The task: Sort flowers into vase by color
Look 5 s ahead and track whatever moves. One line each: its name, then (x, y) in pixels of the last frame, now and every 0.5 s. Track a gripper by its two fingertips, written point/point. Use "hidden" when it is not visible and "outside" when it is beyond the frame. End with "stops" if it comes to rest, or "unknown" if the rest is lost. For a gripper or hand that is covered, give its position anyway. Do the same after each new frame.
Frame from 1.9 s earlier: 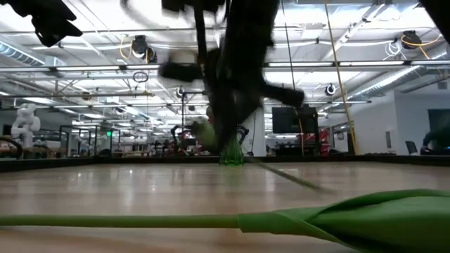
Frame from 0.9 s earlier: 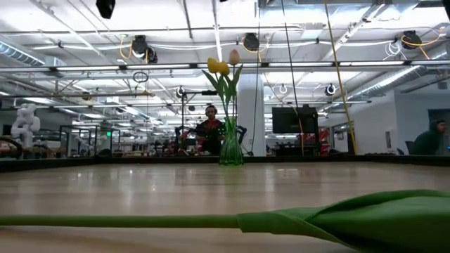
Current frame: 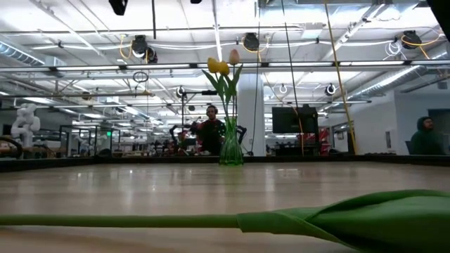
tulip with green stem and leaves: (153, 7) (154, 7) (157, 8) (149, 12) (119, 8) hidden hidden hidden hidden hidden hidden
robot's right gripper: outside outside outside outside outside outside outside outside/(200, 3) stops

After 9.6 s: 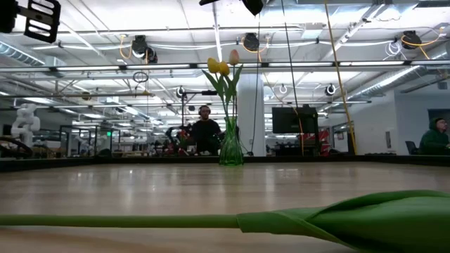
robot's left gripper: outside outside outside outside outside (143, 7)/(143, 5) (148, 19)/(147, 17) stops
robot's right gripper: outside/(200, 4) outside/(200, 4) outside/(200, 4) outside/(200, 4) outside/(200, 4) (206, 16)/(216, 25) (304, 58)/(313, 58) (430, 89)/outside outside outside outside

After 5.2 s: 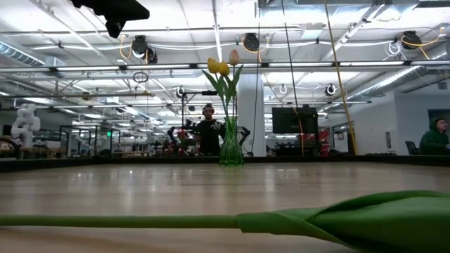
tulip with green stem and leaves: hidden (380, 108) (281, 30) (211, 9) (175, 6) (165, 9) (169, 11) (169, 13) (170, 13) hidden hidden
robot's left gripper: (148, 16)/(147, 14) (148, 18)/(148, 16) (148, 8)/(148, 5) outside outside outside outside outside outside outside outside
robot's right gripper: outside (399, 118)/(399, 118) (277, 26)/(277, 26) outside outside outside outside outside outside (218, 13)/(229, 24) (209, 17)/(220, 27)

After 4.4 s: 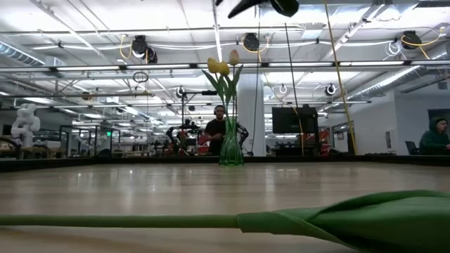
robot's right gripper: (217, 5)/(227, 16) (210, 18)/(221, 28) (209, 17)/(220, 27) (206, 13)/(216, 24) stops

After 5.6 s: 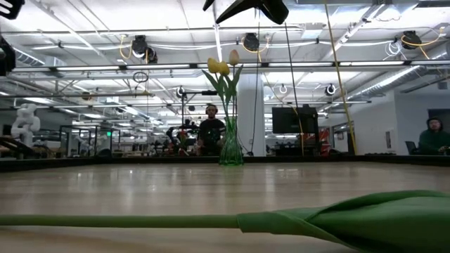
peach tulip with green leaves: (316, 221) (316, 221) (316, 221) (316, 221) (316, 221) (316, 221) (316, 221) (314, 224) (309, 231) (309, 182) (316, 47)
robot's right gripper: (205, 12)/(216, 23) (205, 12)/(216, 23) (205, 12)/(216, 23) (205, 12)/(216, 23) (205, 14)/(216, 25) (247, 62)/(259, 73) (305, 6)/(312, 37) (422, 27)/(402, 70) (388, 195)/(367, 194) outside (342, 53)/(342, 53)

